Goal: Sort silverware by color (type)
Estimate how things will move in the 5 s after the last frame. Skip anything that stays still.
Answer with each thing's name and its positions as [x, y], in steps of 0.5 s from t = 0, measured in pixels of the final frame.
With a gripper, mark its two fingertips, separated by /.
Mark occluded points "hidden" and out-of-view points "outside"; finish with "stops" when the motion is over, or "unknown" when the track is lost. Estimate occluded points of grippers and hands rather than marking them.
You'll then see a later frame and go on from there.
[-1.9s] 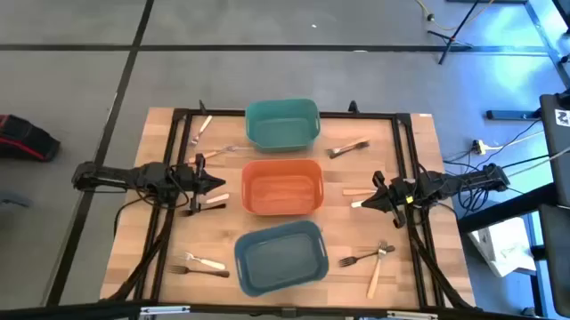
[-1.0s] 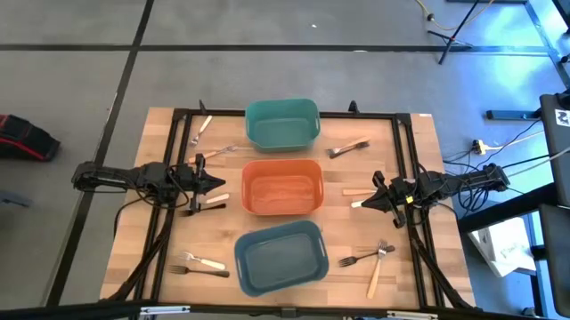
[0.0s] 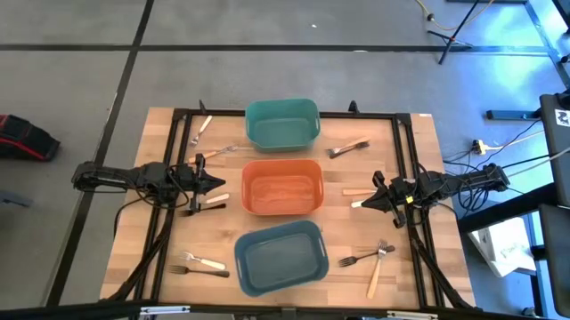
orange-handled fork: [367, 191] [367, 191] [367, 191] [367, 191] [367, 191] [367, 191] [367, 191] [360, 181] [354, 171] [347, 161] [324, 134]
robot's left gripper: [225, 182]/[225, 182] [225, 173]/[225, 173] [222, 168]/[222, 168] [228, 178]/[228, 178] stops
robot's right gripper: [362, 206]/[362, 206] [367, 197]/[366, 197] [360, 174]/[360, 173] [356, 168]/[356, 168] [354, 176]/[354, 175] [355, 196]/[358, 185] [356, 195]/[357, 187] [355, 192]/[355, 190] [350, 181]/[350, 179] [330, 158]/[331, 156] [309, 125]/[310, 123]

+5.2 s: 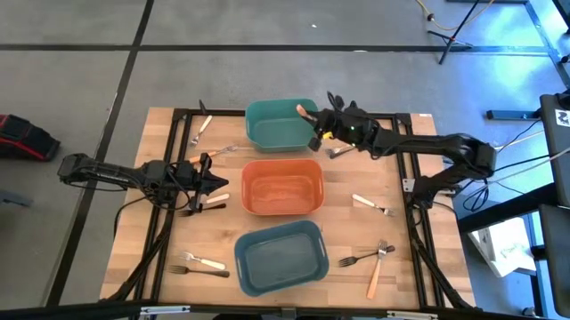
orange-handled fork: [314, 124] [307, 121] [306, 125] [306, 128] [292, 132] [278, 137] stops
robot's right gripper: [303, 115]/[304, 113] [295, 113]/[296, 111] [295, 117]/[296, 115] [296, 121]/[298, 117] [298, 120]/[303, 111] [331, 155]/[334, 145] [347, 147]/[352, 139] [353, 146]/[356, 139] [347, 144]/[350, 137] stops

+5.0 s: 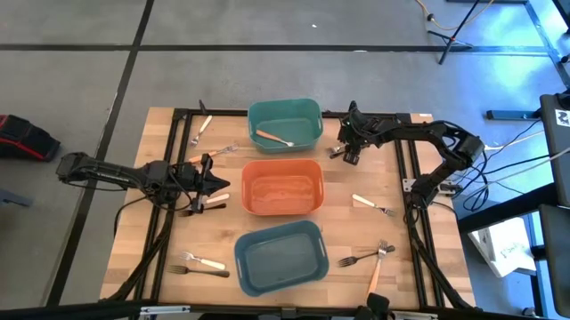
orange-handled fork: [348, 146] [348, 141] [348, 137] [348, 132] [336, 131] [324, 129] [312, 127] [294, 123] [284, 124] stops
robot's left gripper: [230, 184]/[230, 184] [230, 184]/[230, 184] [230, 184]/[230, 184] [230, 184]/[230, 184] [230, 184]/[230, 184] [230, 184]/[230, 184] [229, 185]/[229, 185] [230, 184]/[229, 184] [230, 159]/[232, 166] [215, 143]/[220, 150] [211, 150]/[216, 156]
robot's right gripper: [346, 148]/[349, 141] [348, 146]/[350, 139] [347, 146]/[348, 142] [350, 135]/[351, 134] [342, 116]/[343, 116] [307, 115]/[307, 115] [303, 126]/[303, 126] [303, 127]/[306, 122] [311, 158]/[311, 150] [312, 181]/[311, 172] [315, 194]/[314, 185]

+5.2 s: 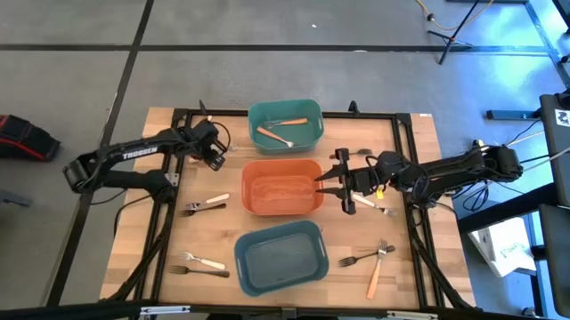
orange-handled fork: [212, 154] [212, 154] [211, 154] [215, 144] [220, 130] [242, 127] [264, 124] [269, 134] [281, 142] stops
robot's left gripper: [208, 151]/[214, 156] [208, 154]/[213, 159] [210, 154]/[213, 157] [207, 151]/[209, 153] [222, 129]/[224, 131] [254, 117]/[255, 120] [270, 123]/[271, 126] [268, 128]/[271, 132] [262, 126]/[265, 133] [250, 166]/[251, 174] [237, 171]/[238, 179]

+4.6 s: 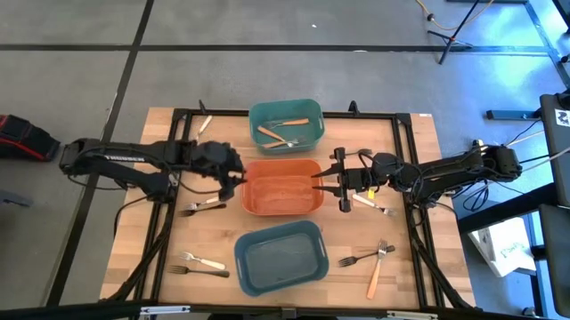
robot's left gripper: [246, 174]/[247, 182] [232, 172]/[234, 180] [218, 183]/[221, 190] [230, 189]/[233, 196] [231, 193]/[233, 201] stops
robot's right gripper: [313, 187]/[312, 178] [315, 188]/[314, 179] [326, 194]/[326, 185] [339, 213]/[339, 204] [350, 254]/[353, 248] [376, 273]/[383, 269] [378, 265]/[384, 262] [377, 263]/[384, 260] [378, 262]/[384, 259] [379, 260]/[380, 259] [365, 236]/[365, 236]

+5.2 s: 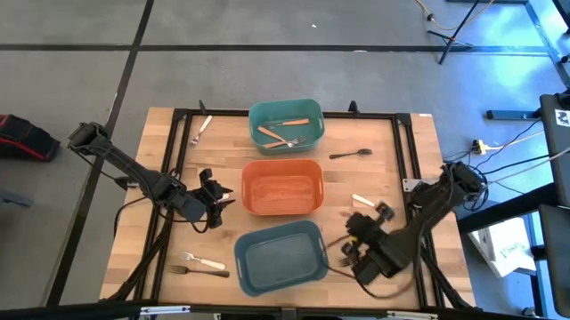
robot's left gripper: [234, 192]/[235, 201] [235, 185]/[237, 193] [237, 186]/[239, 194] [236, 187]/[238, 196] [236, 190]/[238, 199] [227, 188]/[229, 195] [214, 191]/[218, 197] [213, 194]/[216, 201] [211, 198]/[214, 205] [212, 197]/[213, 201] [214, 196]/[215, 198]
robot's right gripper: [355, 219]/[355, 219] [339, 158]/[339, 158] [296, 117]/[296, 117] [298, 123]/[298, 123] [297, 129]/[299, 124] [303, 166]/[304, 160] [304, 201]/[304, 194] [303, 207]/[303, 201] stops

